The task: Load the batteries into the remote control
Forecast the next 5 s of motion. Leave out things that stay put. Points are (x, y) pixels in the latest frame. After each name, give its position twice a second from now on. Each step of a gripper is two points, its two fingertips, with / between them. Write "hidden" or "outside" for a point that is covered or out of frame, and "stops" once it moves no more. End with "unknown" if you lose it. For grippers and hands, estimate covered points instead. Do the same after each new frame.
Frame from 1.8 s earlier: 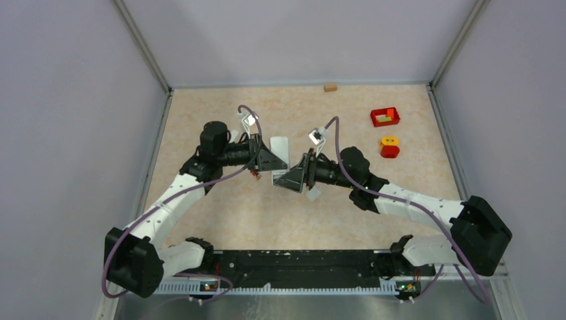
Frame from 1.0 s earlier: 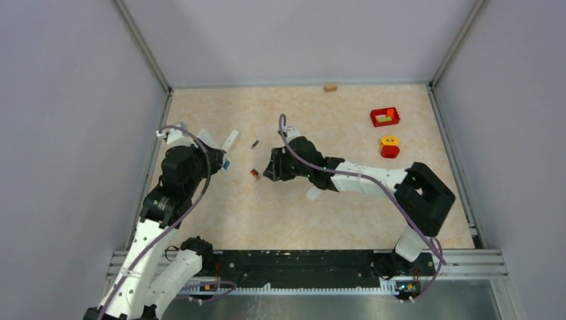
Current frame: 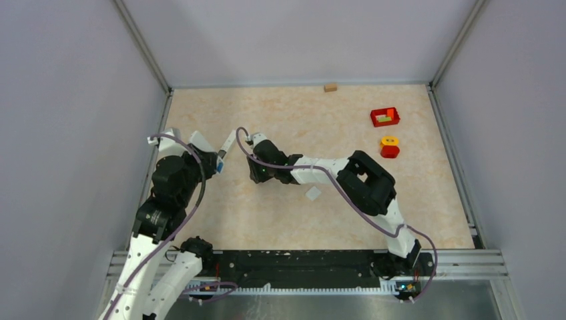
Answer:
white remote control: (207, 152) (200, 153) (187, 157) (203, 152) (227, 142) (234, 135) (241, 127) (242, 128) (241, 129) (242, 132) (255, 141)
red-orange battery: hidden hidden hidden (284, 135) (281, 134) (274, 133) (267, 131) (261, 133) (258, 136) (258, 139) (267, 150)
robot's left gripper: (211, 155)/(215, 153) (206, 156)/(210, 154) (185, 161)/(189, 158) (205, 156)/(209, 153) (246, 139)/(248, 137) (251, 128)/(251, 125) (251, 123)/(251, 120) (251, 126)/(251, 124) (249, 126)/(249, 124) (250, 130)/(250, 128) (269, 143)/(271, 142)
robot's right gripper: (251, 177)/(255, 175) (248, 175)/(252, 173) (250, 175)/(252, 174) (264, 144)/(266, 143) (292, 128)/(294, 129) (275, 124)/(277, 125) (267, 126)/(270, 128) (260, 126)/(263, 128) (257, 127)/(262, 130) (255, 128)/(264, 134) (285, 159)/(301, 168)

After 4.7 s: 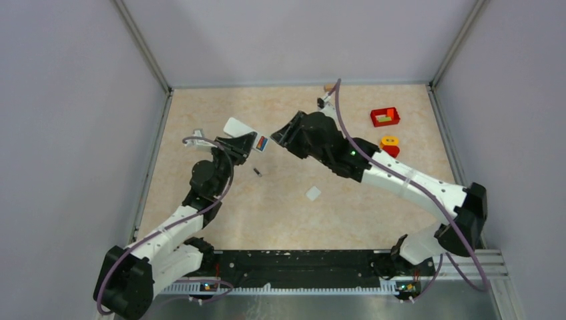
white remote control: (246, 134) (263, 146) (279, 156) (279, 155) (277, 156) (276, 159) (273, 160) (269, 159) hidden hidden hidden
red-orange battery: (260, 142) (273, 157) (285, 171) (285, 171) (283, 173) (283, 176) (283, 176) (279, 170) hidden hidden hidden
robot's left gripper: (253, 134)/(254, 132) (280, 154)/(281, 153) (286, 158)/(287, 156) (288, 156)/(288, 155) (286, 156)/(285, 152) (281, 157)/(281, 156) (280, 161)/(281, 161) (274, 159)/(276, 158) (274, 177)/(278, 177) (284, 179)/(289, 180) (280, 178)/(285, 178)
robot's right gripper: (273, 135)/(282, 141) (291, 172)/(308, 181) (290, 158)/(297, 162) (288, 164)/(291, 165) (289, 168)/(289, 168) (288, 169)/(289, 168) (286, 170)/(287, 169) (292, 169)/(301, 175) (296, 180)/(301, 185) (301, 188)/(306, 193) (301, 192)/(306, 195)

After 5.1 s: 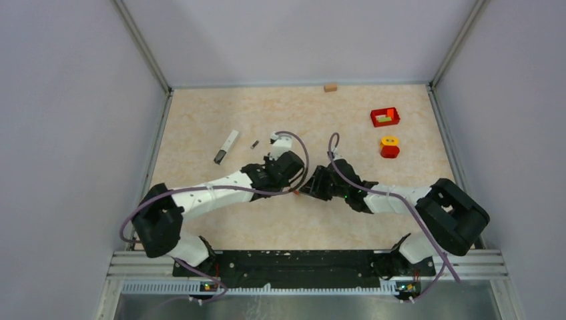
white remote control: hidden hidden (210, 157) (219, 155) (236, 151) (253, 145) (257, 140) (260, 138) stops
red-orange battery: hidden hidden hidden hidden hidden (270, 150) (276, 142) (277, 139) (276, 139) (276, 138) hidden
red-orange battery: (296, 194) (296, 195) (296, 196) (296, 186) (295, 167) (292, 147) (283, 137) (280, 138) (279, 139) hidden hidden
robot's left gripper: (275, 173)/(280, 174) (228, 161)/(233, 159) (219, 163)/(224, 161) (220, 163)/(224, 160) (229, 160)/(233, 158) (259, 144)/(262, 142) (263, 137)/(264, 135) (266, 134)/(266, 132) (264, 133)/(264, 131) stops
robot's right gripper: (300, 189)/(305, 191) (286, 186)/(295, 182) (287, 191)/(291, 188) (290, 194)/(295, 191) (295, 190)/(296, 189) (292, 139)/(294, 139) (282, 127)/(284, 127) (277, 127)/(279, 127) (275, 130)/(279, 130) (275, 132)/(283, 132) (270, 127)/(293, 133)

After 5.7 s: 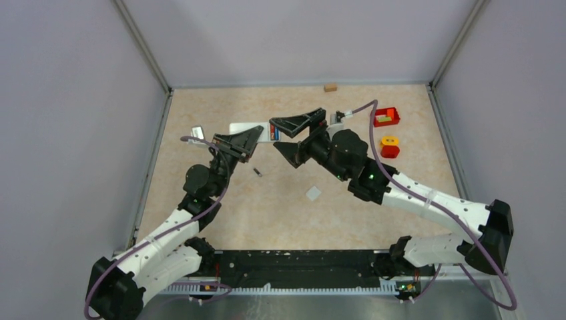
white remote control: (255, 133) (255, 134) (256, 135) (257, 135) (258, 135) (257, 140) (256, 146) (255, 151) (237, 163) (236, 169) (235, 169)
red-orange battery: (272, 133) (272, 133) (273, 135) (274, 136) (274, 136) (272, 142) (271, 149) (269, 155) (251, 166) (249, 172) (249, 172)
red-orange battery: (276, 133) (276, 133) (277, 135) (278, 136) (278, 136) (276, 143) (274, 149) (273, 156) (254, 167) (253, 173) (252, 173)
robot's left gripper: (260, 127)/(260, 126) (261, 128)/(260, 126) (262, 131)/(262, 129) (262, 130)/(262, 129) (263, 130)/(263, 128) (266, 130)/(266, 128) (264, 130)/(265, 128) (260, 147)/(262, 145) (239, 161)/(242, 159) (240, 167)/(243, 166) (238, 167)/(241, 165)
robot's right gripper: (272, 119)/(275, 141) (270, 121)/(271, 144) (276, 118)/(276, 138) (272, 127)/(273, 137) (272, 128)/(273, 138) (275, 133)/(276, 140) (276, 140)/(281, 159) (297, 155)/(312, 160) (314, 187)/(323, 188) (305, 182)/(311, 185) (308, 188)/(313, 192)

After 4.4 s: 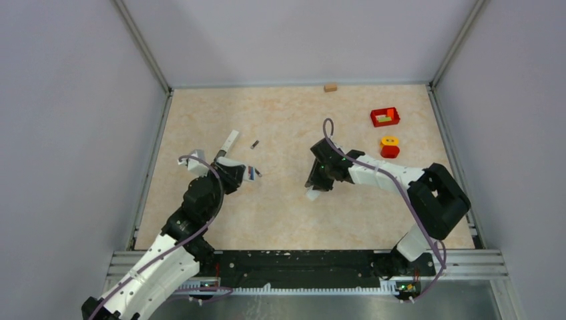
white remote control: (236, 169) (235, 169) (235, 169) (235, 169) (240, 169) (265, 164) (273, 157) stops
red-orange battery: (249, 172) (249, 172) (249, 172) (249, 172) (254, 172) (278, 169) (287, 166) stops
red-orange battery: (253, 173) (252, 173) (252, 173) (252, 173) (257, 173) (282, 171) (290, 167) stops
white battery cover: (313, 193) (313, 193) (313, 193) (313, 193) (308, 182) (289, 148) (288, 154) stops
robot's left gripper: (239, 167)/(242, 165) (238, 167)/(242, 166) (238, 168)/(241, 166) (238, 167)/(241, 165) (243, 168)/(246, 166) (269, 162)/(270, 160) (281, 155)/(282, 153) stops
robot's right gripper: (307, 185)/(313, 188) (308, 187)/(314, 191) (307, 188)/(312, 192) (309, 191)/(310, 192) (304, 178)/(305, 178) (288, 147)/(288, 147) (285, 156)/(285, 157) stops

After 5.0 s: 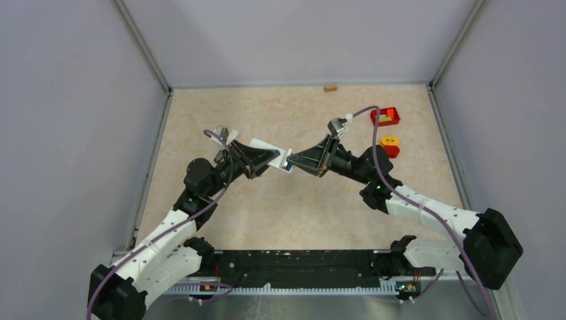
white remote control: (272, 155) (271, 154) (271, 154) (270, 153) (270, 153) (270, 155) (270, 154) (268, 152) (263, 143) (270, 152) (280, 164)
white battery cover: (287, 157) (287, 160) (286, 160) (286, 159) (285, 160) (285, 161) (286, 162) (284, 159) (279, 149) (284, 162) (291, 179)
robot's left gripper: (279, 153)/(278, 151) (277, 152)/(276, 149) (276, 152)/(275, 149) (275, 151)/(275, 149) (275, 151)/(275, 148) (275, 152)/(275, 150) (277, 154)/(276, 152) (275, 150)/(274, 148) (270, 140)/(270, 138) (278, 151)/(280, 151) (288, 164)/(289, 166)
robot's right gripper: (287, 157)/(287, 158) (290, 160)/(290, 161) (291, 163)/(292, 166) (292, 164)/(295, 172) (292, 161)/(294, 169) (287, 160)/(289, 163) (291, 163)/(292, 164) (286, 160)/(287, 161) (278, 149)/(279, 151) (283, 159)/(286, 161) (295, 179)/(299, 168)

